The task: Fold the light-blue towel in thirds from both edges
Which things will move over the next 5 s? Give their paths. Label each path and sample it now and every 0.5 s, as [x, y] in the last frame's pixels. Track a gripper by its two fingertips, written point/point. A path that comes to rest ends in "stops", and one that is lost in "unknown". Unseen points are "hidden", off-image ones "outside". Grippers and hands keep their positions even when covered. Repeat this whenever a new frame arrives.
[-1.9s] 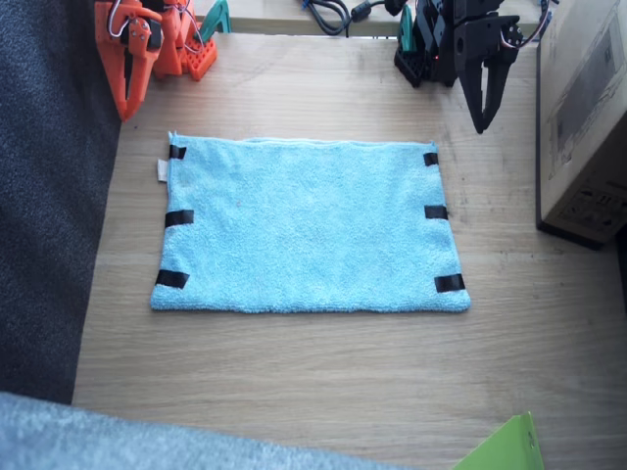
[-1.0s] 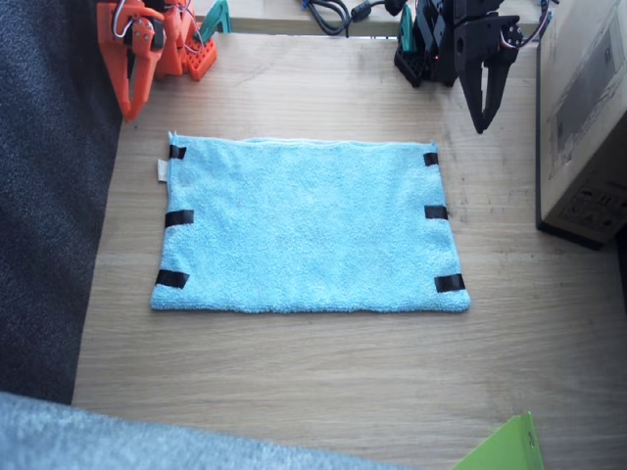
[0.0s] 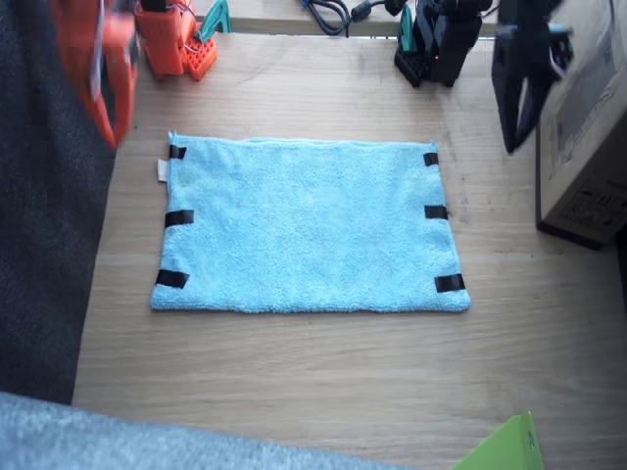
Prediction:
left gripper: [113, 149]/[119, 145] [136, 186]/[158, 182] [152, 192]/[181, 187] [156, 196]/[187, 191] [160, 198]/[190, 191] [161, 200]/[192, 191] [162, 201]/[193, 191] [163, 202]/[193, 191] [168, 203]/[185, 194] [177, 198]/[186, 191] [188, 188]/[197, 182]
right gripper: [509, 153]/[514, 150] [478, 181]/[491, 180] [460, 182]/[478, 182] [455, 193]/[476, 194] [440, 198]/[464, 202] [430, 196]/[453, 200] [429, 193]/[451, 197] [429, 192]/[451, 196] [429, 193]/[442, 193] stops

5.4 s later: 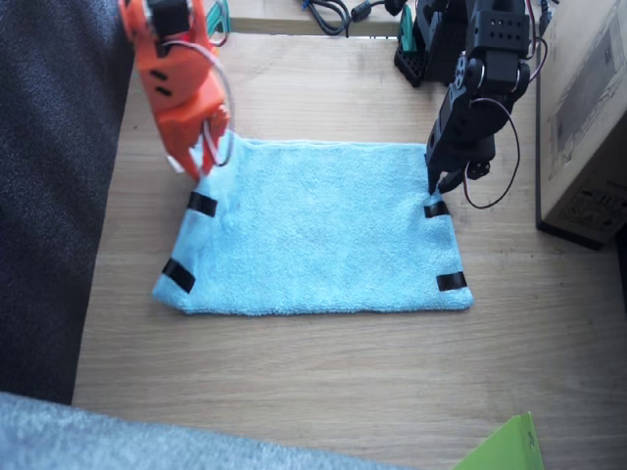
light-blue towel: [316, 226] [332, 227] [346, 227] [350, 226] [349, 225] [343, 225] [335, 225] [325, 225] [317, 224] stops
left gripper: [197, 180]/[206, 174] [240, 177]/[248, 169] [281, 177]/[288, 167] [299, 171]/[312, 154] [254, 190]/[275, 171] [211, 202]/[239, 185] [173, 210]/[207, 197] [148, 213]/[185, 201] [139, 211]/[176, 200] [138, 196]/[170, 188] [139, 179]/[166, 173]
right gripper: [431, 194]/[439, 190] [431, 194]/[439, 190] [431, 194]/[439, 190] [431, 194]/[439, 190] [426, 179]/[434, 177] [407, 173]/[416, 174] [386, 171]/[395, 173] [360, 171]/[367, 175] [330, 173]/[338, 178] [382, 165]/[388, 168] [453, 155]/[459, 154]

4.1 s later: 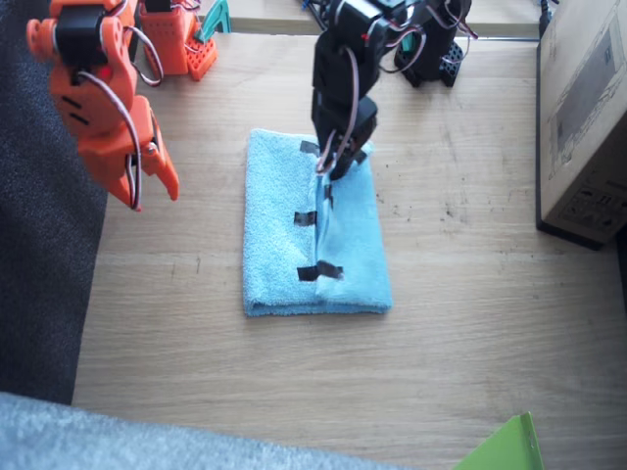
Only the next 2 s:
left gripper: [138, 211]/[174, 200] [139, 193]/[169, 185] [139, 175]/[165, 170] [133, 156]/[150, 152] [122, 139]/[127, 136]
right gripper: [324, 173]/[332, 179] [396, 163]/[403, 165] [467, 153]/[473, 151] [503, 142]/[507, 138] [487, 131]/[492, 128]

